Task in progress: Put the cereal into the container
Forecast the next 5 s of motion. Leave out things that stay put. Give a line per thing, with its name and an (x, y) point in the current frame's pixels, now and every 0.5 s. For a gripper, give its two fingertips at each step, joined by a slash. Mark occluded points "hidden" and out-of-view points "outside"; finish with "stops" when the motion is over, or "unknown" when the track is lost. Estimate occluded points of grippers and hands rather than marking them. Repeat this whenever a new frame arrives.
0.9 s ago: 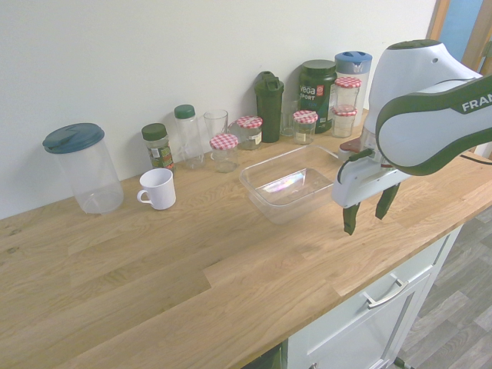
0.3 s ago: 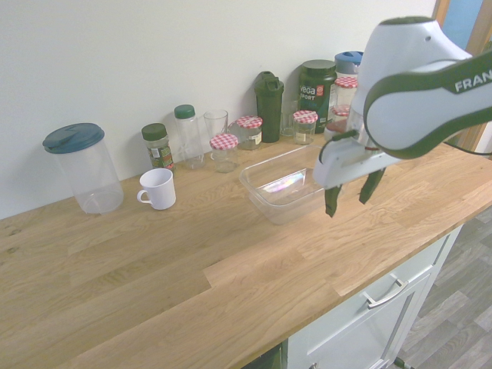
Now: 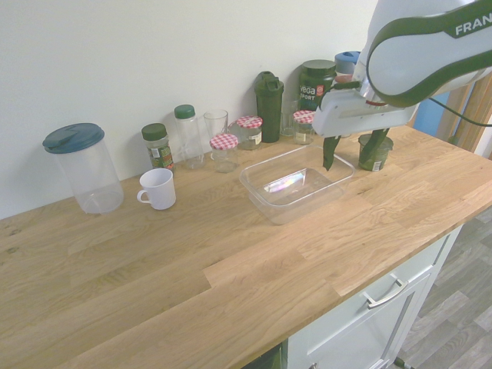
green cereal cup: (374, 152) (374, 152) (374, 152) (374, 152) (374, 152) (372, 151) (365, 144) (345, 120) (304, 138) (285, 163) (286, 169)
robot gripper: (327, 170)/(361, 163) (354, 155)/(388, 151) (372, 159)/(404, 159) (365, 163)/(397, 164) (361, 160)/(391, 162) (357, 157)/(385, 158) (348, 149)/(376, 149) (326, 125)/(358, 125) (287, 147)/(317, 144) (270, 171)/(298, 167) (272, 176)/(298, 172)

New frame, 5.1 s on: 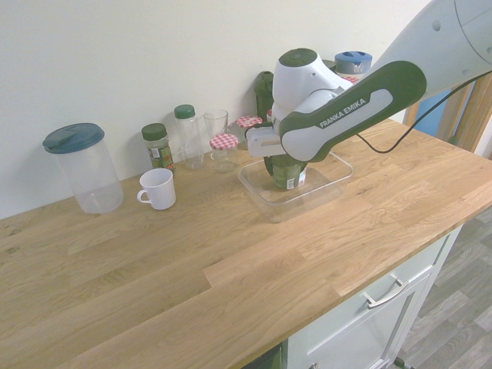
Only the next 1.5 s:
robot gripper: (273, 177)/(299, 172) (273, 179)/(300, 174) (275, 186)/(304, 180) (279, 191)/(310, 184)

